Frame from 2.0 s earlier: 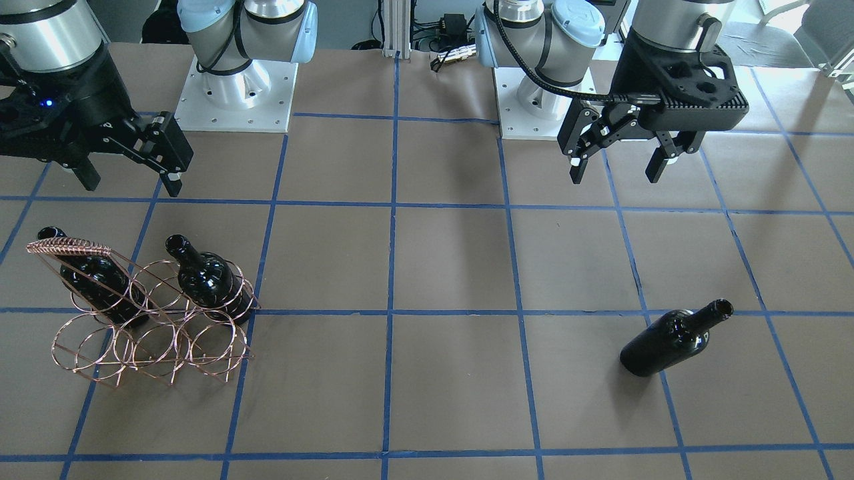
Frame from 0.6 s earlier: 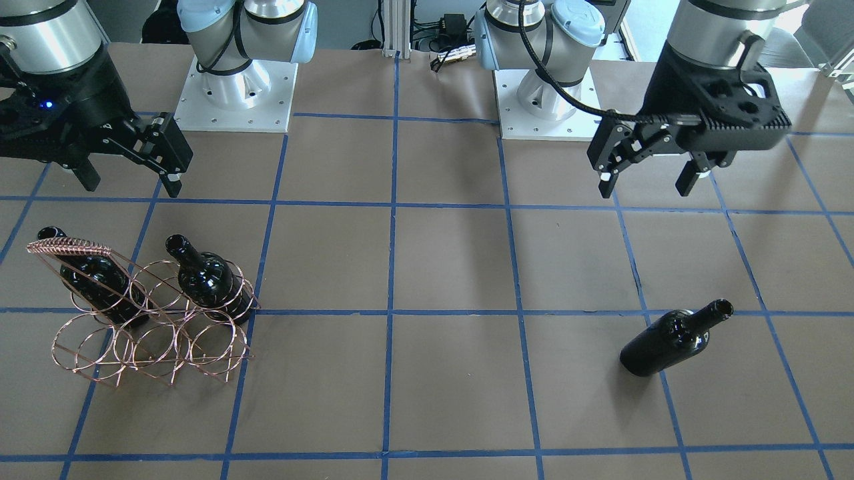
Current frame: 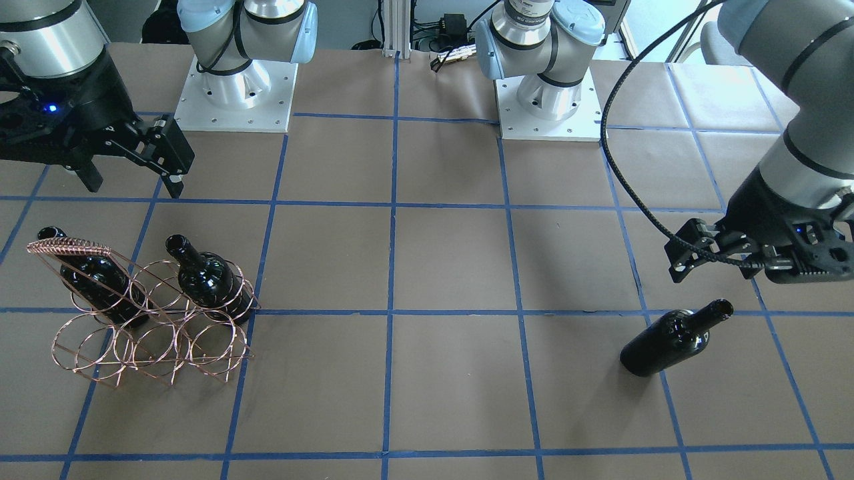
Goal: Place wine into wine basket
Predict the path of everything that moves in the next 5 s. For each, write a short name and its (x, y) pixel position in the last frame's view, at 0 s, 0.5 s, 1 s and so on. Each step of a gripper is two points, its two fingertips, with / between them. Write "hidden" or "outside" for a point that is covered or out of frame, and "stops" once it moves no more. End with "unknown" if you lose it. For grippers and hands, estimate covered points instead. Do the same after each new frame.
dark wine bottle: (671, 340) (671, 340) (669, 330) (667, 319) (633, 291) (552, 242) (508, 219) (511, 232) (510, 235) (506, 234) (503, 233)
robot's left gripper: (740, 271)/(676, 275) (733, 306)/(674, 309) (715, 315)/(680, 316) (712, 312)/(692, 313) (679, 260)/(658, 261) (573, 207)/(553, 210) (526, 184)/(507, 186) (523, 192)/(504, 193) (537, 207)/(518, 208) (529, 203)/(511, 205) (525, 203)/(506, 205)

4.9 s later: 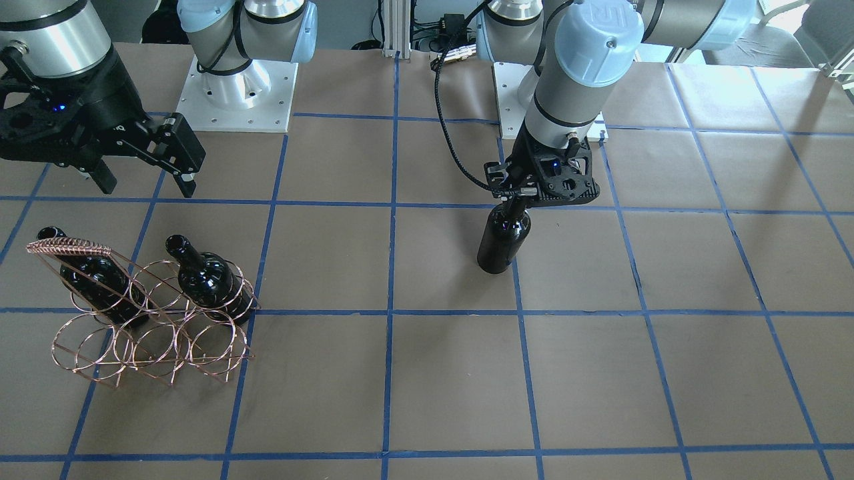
robot's left gripper: (525, 203)/(506, 205) (541, 196)/(496, 202) (596, 137)/(532, 145) (673, 124)/(606, 130) (789, 95)/(728, 109) (822, 78)/(767, 96) stops
robot's right gripper: (189, 193)/(115, 189) (190, 193)/(116, 189) (191, 191)/(117, 187) (239, 177)/(166, 174) (368, 144)/(302, 136) (470, 139)/(408, 129) (513, 155)/(454, 145) (531, 179)/(473, 169) (539, 186)/(482, 177) (539, 203)/(484, 195) (533, 214)/(488, 207)

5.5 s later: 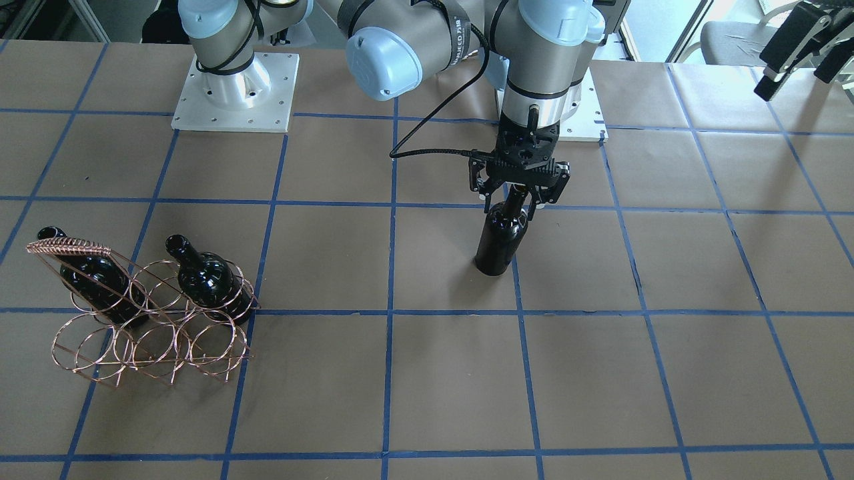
robot's right gripper: (528, 216)/(489, 209) (527, 215)/(491, 209) (521, 211)/(504, 209) (515, 208)/(505, 206) (502, 200)/(495, 199) (521, 203)/(484, 199) (536, 201)/(481, 195) (536, 198)/(482, 194) (537, 196)/(491, 193) (534, 193)/(497, 192) (528, 191)/(504, 190)

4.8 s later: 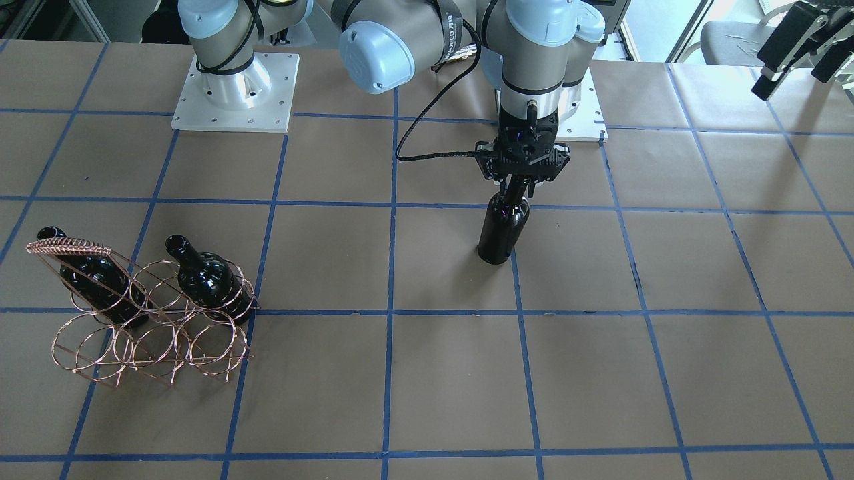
dark wine bottle: (504, 223) (509, 221) (513, 220) (502, 218) (488, 216) (449, 208) (336, 183) (225, 159) (182, 169) (161, 207) (139, 246)
robot's left gripper: (816, 79)/(761, 96) (813, 80)/(759, 96) (815, 78)/(760, 94) (816, 77)/(761, 93) (816, 77)/(762, 93) (816, 77)/(762, 93) (815, 78)/(761, 93) (815, 78)/(761, 94) (815, 78)/(760, 94) (800, 87)/(746, 101) (710, 118)/(658, 127)
robot's right gripper: (530, 192)/(504, 191) (526, 190)/(505, 190) (526, 187)/(508, 186) (527, 185)/(508, 184) (519, 180)/(499, 180) (474, 174)/(453, 174) (365, 164)/(341, 164) (227, 113)/(200, 112) (139, 112)/(109, 114) (107, 163)/(78, 165) (112, 205)/(84, 208)

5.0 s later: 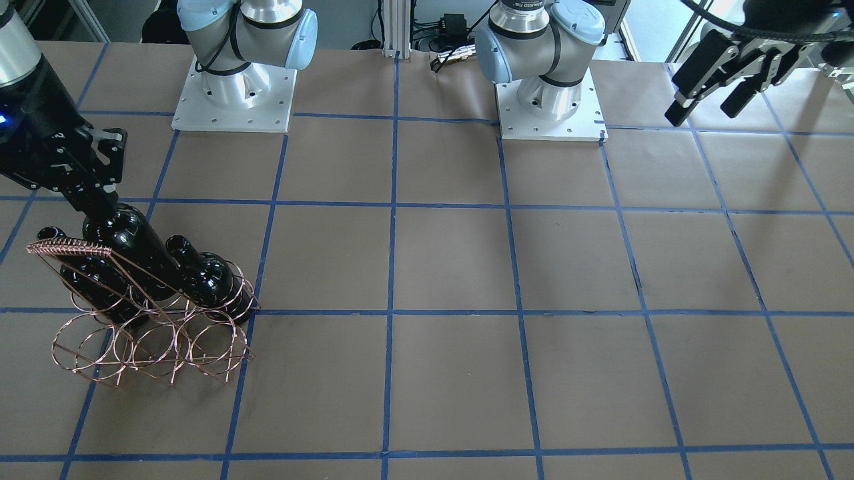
dark wine bottle: (137, 248) (137, 254) (139, 259) (140, 264) (143, 268) (148, 272) stops
robot's left gripper: (704, 120)/(652, 129) (611, 153)/(553, 164) (629, 171)/(564, 175) (653, 168)/(588, 170) (652, 162)/(587, 162) (649, 152)/(585, 152) (648, 151)/(584, 151) (649, 150)/(584, 150) stops
robot's right gripper: (111, 206)/(83, 209) (110, 210)/(82, 215) (99, 213)/(71, 218) (105, 223)/(79, 228) (121, 234)/(97, 239) (132, 248)/(108, 253) (137, 251)/(114, 255) (138, 252)/(103, 256) (142, 209)/(67, 214) (210, 144)/(134, 143) (229, 141)/(154, 138)

